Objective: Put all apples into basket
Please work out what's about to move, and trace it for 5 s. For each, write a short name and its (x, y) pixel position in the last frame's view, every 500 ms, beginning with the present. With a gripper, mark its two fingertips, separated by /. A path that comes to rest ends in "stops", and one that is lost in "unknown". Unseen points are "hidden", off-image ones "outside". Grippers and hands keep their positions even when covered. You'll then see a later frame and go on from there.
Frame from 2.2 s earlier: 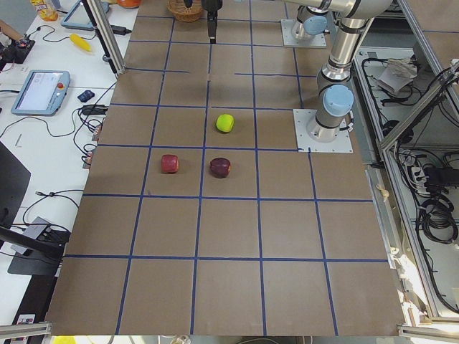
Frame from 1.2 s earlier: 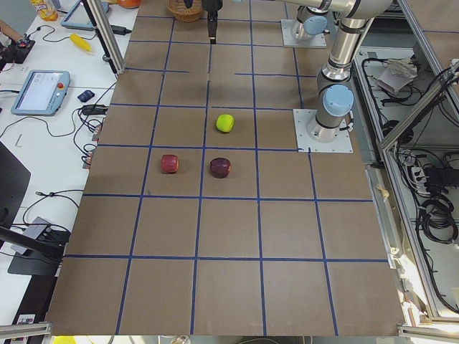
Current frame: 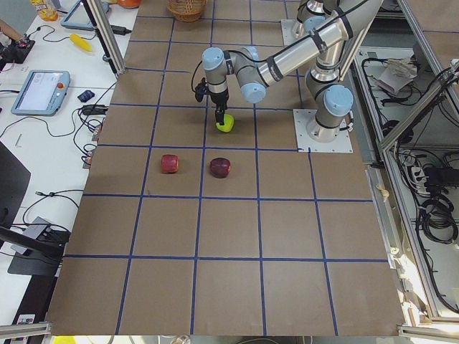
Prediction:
green apple: (225, 123) (225, 124) (225, 122) (219, 100) (214, 79) (210, 65) stops
robot's left gripper: (222, 122)/(224, 108) (223, 131)/(226, 117) (221, 129)/(223, 116) (210, 96)/(209, 85) (210, 70)/(208, 60) (211, 71)/(209, 61) (210, 68)/(208, 56) (206, 77)/(206, 64) (209, 113)/(213, 98) (214, 150)/(220, 133) (217, 167)/(222, 151)
robot's right gripper: outside outside outside outside outside outside (214, 2)/outside (206, 13)/(208, 3) (204, 39)/(205, 29) (205, 61)/(206, 51) (207, 67)/(208, 57)

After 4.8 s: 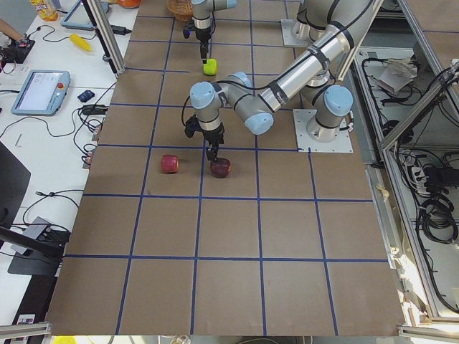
dark red apple: (220, 168) (220, 168) (220, 168) (220, 165) (215, 140) (209, 106) (207, 79) (209, 67) stops
robot's left gripper: (217, 163)/(222, 146) (219, 170)/(223, 153) (219, 172)/(224, 155) (219, 175)/(223, 158) (214, 165)/(218, 152) (206, 125)/(208, 114) (208, 86)/(208, 76) (212, 73)/(209, 63) (211, 73)/(209, 61) (202, 77)/(201, 64) (195, 104)/(196, 89)
robot's right gripper: (206, 65)/(208, 55) (208, 70)/(209, 60) (210, 74)/(211, 64) (211, 76)/(212, 67) (199, 49)/(203, 41) (190, 10)/(194, 2) outside outside outside outside outside

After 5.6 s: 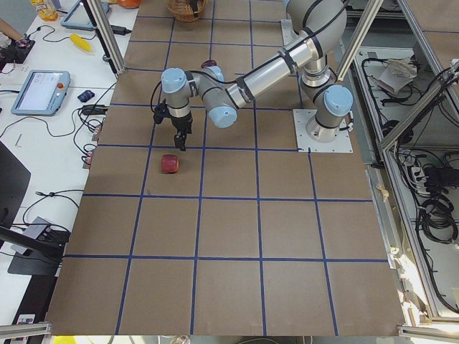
red apple: (170, 163) (170, 163) (170, 163) (170, 161) (170, 156) (173, 137) (188, 99) (201, 67) (208, 66) (213, 65) (214, 66)
robot's left gripper: (186, 148)/(191, 132) (173, 161)/(179, 145) (172, 170)/(178, 153) (170, 172)/(176, 155) (170, 166)/(175, 152) (175, 141)/(178, 127) (186, 103)/(186, 92) (204, 72)/(203, 62) (215, 68)/(214, 59) (216, 71)/(215, 60) (218, 62)/(217, 50)
robot's right gripper: (196, 15)/(193, 6) (200, 46)/(198, 37) (204, 64)/(203, 55) (208, 70)/(208, 61) (211, 74)/(211, 64) (209, 74)/(210, 66) (198, 46)/(200, 38) (191, 5)/outside outside outside (188, 4)/outside

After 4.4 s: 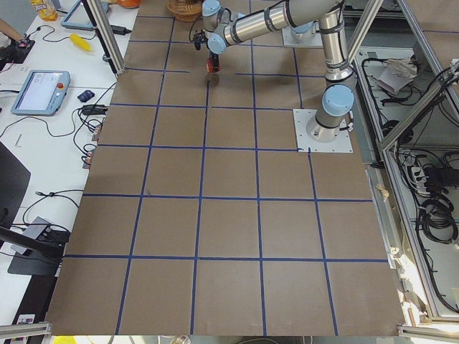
robot's left gripper: (217, 72)/(215, 61) (216, 65)/(215, 53) (226, 54)/(225, 41) (227, 48)/(228, 34) (218, 59)/(220, 44) (220, 61)/(220, 45) (222, 59)/(222, 44) stops
robot's right gripper: outside (188, 3)/outside (188, 2)/outside outside (193, 21)/(191, 11) (202, 49)/(197, 40) (209, 65)/(204, 57) (214, 71)/(209, 63) (219, 74)/(214, 66) (215, 74)/(211, 67) (195, 43)/(194, 36)

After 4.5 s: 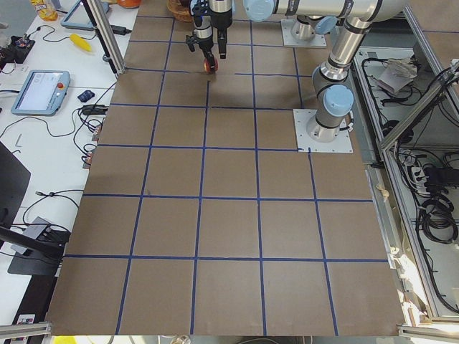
red apple: (211, 65) hidden hidden hidden hidden (177, 4) stops
robot's left gripper: (223, 59)/(223, 44) (223, 59)/(223, 43) (221, 63)/(220, 48) (221, 64)/(221, 49) (218, 60)/(218, 46) (218, 57)/(218, 42) (218, 59)/(217, 45) (220, 60)/(220, 46) (215, 63)/(214, 49) (215, 59)/(215, 44) (219, 54)/(220, 40)
robot's right gripper: (215, 74)/(211, 67) (195, 42)/(194, 35) (181, 8)/(181, 0) (181, 1)/outside (183, 7)/(183, 0) (184, 6)/outside outside outside outside outside outside

